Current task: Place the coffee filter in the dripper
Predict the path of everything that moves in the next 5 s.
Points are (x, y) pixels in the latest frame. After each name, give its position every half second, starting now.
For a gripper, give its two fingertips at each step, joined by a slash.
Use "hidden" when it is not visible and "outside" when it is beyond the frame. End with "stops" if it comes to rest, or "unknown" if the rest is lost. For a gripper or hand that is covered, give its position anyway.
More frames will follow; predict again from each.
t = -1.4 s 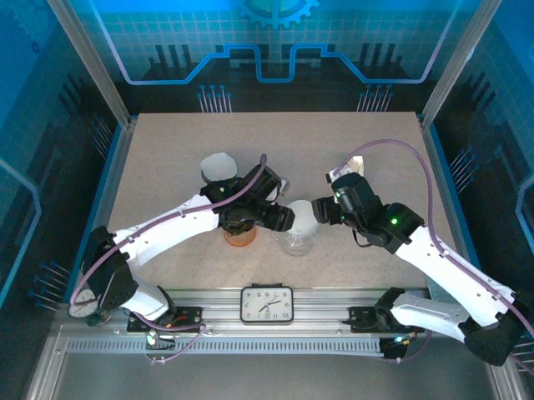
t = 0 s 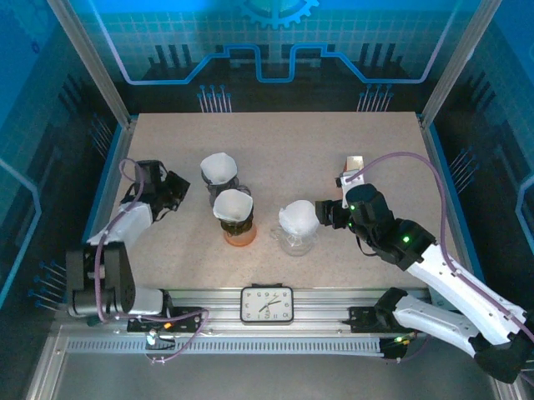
dark gray coffee dripper set with white filter: (222, 178) (223, 178) (234, 178) (241, 179) stops
robot's left gripper: (187, 186)/(187, 186) (205, 190)/(205, 190) (221, 189)/(221, 188) (229, 186)/(230, 185) (198, 166)/(209, 152) (172, 162)/(196, 147) (164, 191)/(193, 186) (166, 194)/(193, 190) (166, 189)/(194, 186) stops
robot's right gripper: (321, 201)/(345, 196) (323, 201)/(347, 196) (322, 202)/(346, 197) (321, 202)/(345, 197) (321, 207)/(345, 202) (326, 205)/(353, 201) (331, 205)/(359, 202) (339, 201)/(372, 200) (350, 198)/(382, 201) (342, 196)/(372, 191) (347, 187)/(376, 183)

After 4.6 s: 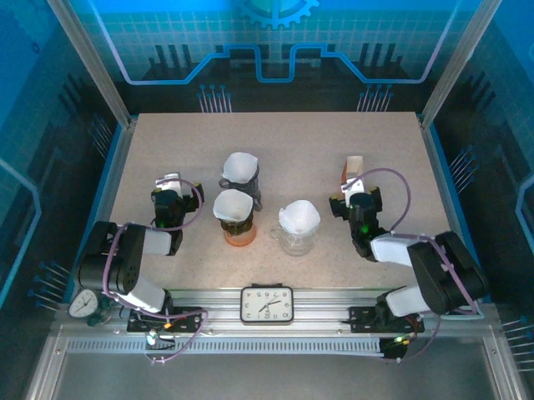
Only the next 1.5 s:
robot's right gripper: (339, 195)/(369, 189) (347, 185)/(376, 182) stops

